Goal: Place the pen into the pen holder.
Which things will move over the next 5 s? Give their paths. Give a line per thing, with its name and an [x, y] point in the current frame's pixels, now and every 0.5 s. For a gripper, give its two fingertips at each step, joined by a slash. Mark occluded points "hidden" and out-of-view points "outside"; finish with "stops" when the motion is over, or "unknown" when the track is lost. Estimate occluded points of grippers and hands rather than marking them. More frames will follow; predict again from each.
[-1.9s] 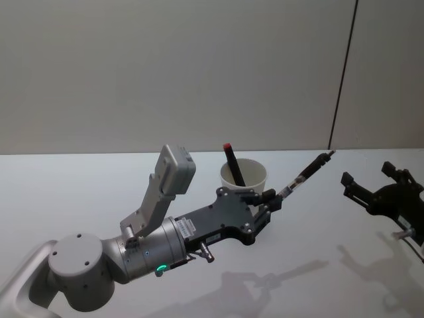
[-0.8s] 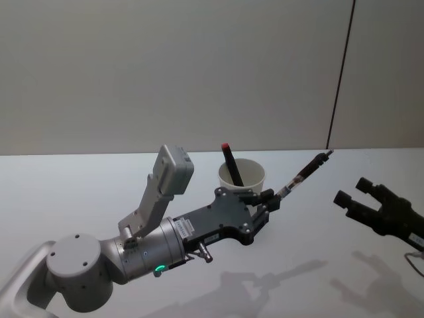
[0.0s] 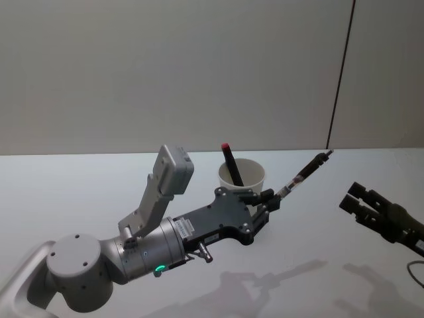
robot's right gripper: [344, 203]/[352, 188] [341, 192]/[349, 183] [321, 186]/[333, 180] [305, 182]/[321, 181] [297, 173]/[317, 177] [286, 169]/[308, 175] [284, 169]/[308, 175] [286, 169]/[307, 175] [292, 167]/[302, 170] [297, 165]/[301, 166] [300, 161]/[304, 163]

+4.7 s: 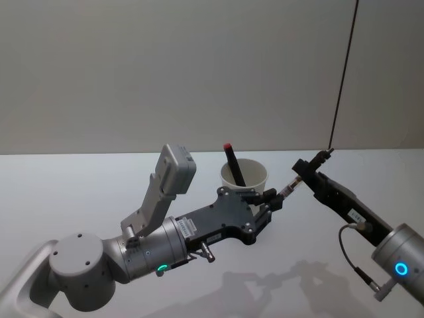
black ballpoint pen: [298, 180] [301, 178] [305, 176] [314, 167] [320, 151] [311, 139] [294, 133] [283, 132] [274, 132] [267, 133] hidden
robot's left gripper: [272, 197]/[276, 202] [270, 192]/[282, 206] [264, 183]/[290, 215] stops
robot's right gripper: [298, 164]/[301, 165] [301, 161]/[305, 162] [304, 158]/[308, 159] [317, 148]/[321, 148] [321, 133]/[326, 132] [309, 122]/[314, 120] [290, 118]/[295, 115] [276, 116]/[281, 113] [268, 117]/[272, 115] [260, 119]/[263, 116] [252, 126]/[255, 123]

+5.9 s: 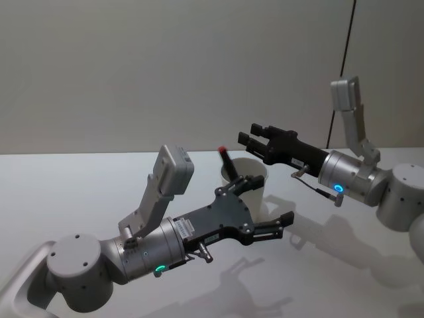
robot's left gripper: [262, 182]/[291, 217] [262, 182]/[291, 217] [262, 182]/[291, 217] [262, 182]/[291, 217] [262, 182]/[291, 217] [262, 182]/[291, 217] [262, 182]/[291, 217] [262, 182]/[291, 217] [262, 182]/[291, 217] [262, 182]/[290, 217] [248, 176]/[279, 208]
robot's right gripper: [241, 137]/[252, 130] [235, 142]/[256, 127] [234, 144]/[257, 127] [239, 139]/[263, 122] [255, 134]/[280, 118] [278, 136]/[305, 120] [301, 145]/[330, 130] [323, 158]/[355, 146] [337, 172]/[371, 162] [341, 176]/[375, 167] [332, 184]/[369, 173]

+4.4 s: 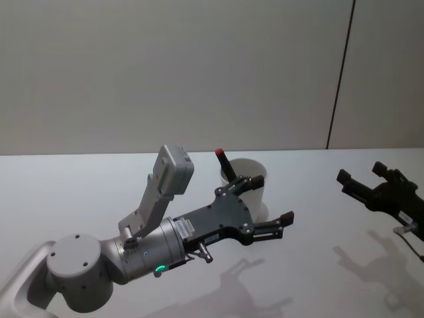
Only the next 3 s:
robot's left gripper: [262, 182]/[291, 217] [252, 177]/[282, 210] [231, 169]/[265, 199] [207, 162]/[245, 188] [182, 155]/[223, 178] [174, 153]/[216, 175] unknown
robot's right gripper: [341, 176]/[375, 167] [333, 182]/[370, 172] [326, 188]/[368, 175] stops

